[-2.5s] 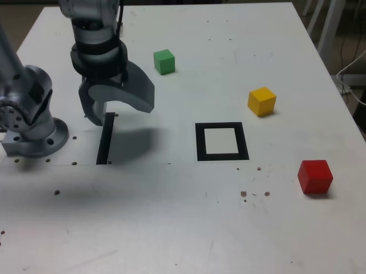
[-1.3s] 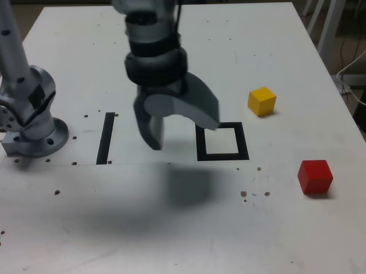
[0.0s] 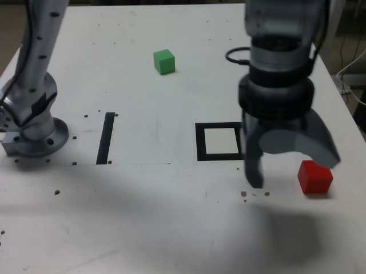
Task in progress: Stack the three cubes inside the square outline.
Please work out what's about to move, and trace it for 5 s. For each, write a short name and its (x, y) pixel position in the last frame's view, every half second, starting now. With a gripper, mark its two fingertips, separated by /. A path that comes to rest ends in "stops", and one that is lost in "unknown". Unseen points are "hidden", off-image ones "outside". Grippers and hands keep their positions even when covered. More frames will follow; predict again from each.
red cube: (315, 177) (315, 177) (315, 177) (315, 177) (315, 177) (314, 177) (308, 173) (294, 159) (259, 131) (217, 111) (217, 122)
gripper: (327, 175)/(259, 174) (344, 176)/(280, 178) (354, 174)/(295, 177) (349, 182)/(296, 185) (342, 179)/(297, 182) (331, 177)/(295, 179) (313, 171)/(296, 172) (304, 166)/(293, 167) (260, 129)/(249, 130) (217, 109)/(207, 109) (218, 119)/(208, 120)

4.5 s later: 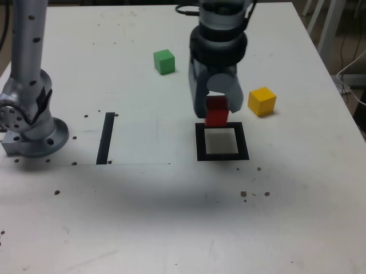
red cube: (217, 111) (217, 122) (219, 129) (221, 135) stops
gripper: (217, 109)/(207, 109) (218, 119)/(208, 120) (224, 128)/(214, 129) (239, 132)/(211, 134) (254, 131)/(205, 133) (259, 99)/(208, 101) (270, 81)/(221, 86) (288, 92)/(244, 99) (288, 102)/(247, 108) (285, 103)/(250, 109) (267, 108)/(246, 111)

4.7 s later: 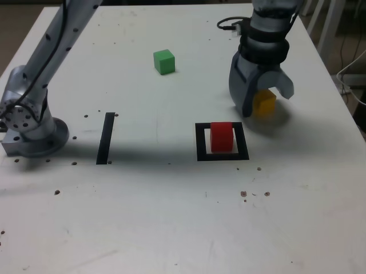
yellow cube: (262, 102) (260, 99) (258, 97) (249, 96) (227, 98) (221, 108) (220, 113) (220, 116) (219, 118) (222, 120) (223, 121)
gripper: (273, 106)/(246, 111) (264, 109)/(247, 112) (259, 110)/(251, 111) (249, 98)/(241, 99) (226, 106)/(217, 106) (222, 119)/(212, 119) (224, 125)/(214, 125) (223, 127)/(210, 126) (232, 129)/(209, 128) (238, 131)/(213, 130) (262, 129)/(210, 129)

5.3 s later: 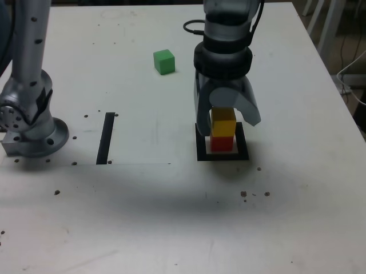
green cube: (164, 62) (164, 62) (164, 62) (164, 62) (164, 62) (164, 62) (164, 62) (166, 61) (176, 55) (185, 50) (193, 51)
gripper: (260, 127)/(209, 127) (246, 101)/(193, 102) (224, 77)/(175, 79) (199, 57)/(156, 61) (184, 48)/(147, 53) (181, 58)/(148, 60) (171, 64)/(150, 65) (170, 64)/(157, 65) (171, 65)/(165, 66) (184, 57)/(176, 57) (199, 53)/(191, 53)

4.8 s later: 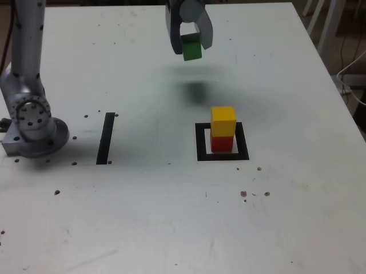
green cube: (191, 47) (196, 57) (201, 68) (206, 85) (211, 92) (220, 103) stops
gripper: (192, 50)/(185, 51) (201, 60)/(192, 60) (204, 72)/(194, 71) (208, 89)/(199, 88) (214, 96)/(204, 96) (222, 106)/(213, 105) (226, 105)/(217, 105) (226, 107)/(214, 106) (260, 108)/(208, 104) (252, 93)/(197, 91) (194, 80)/(139, 77)

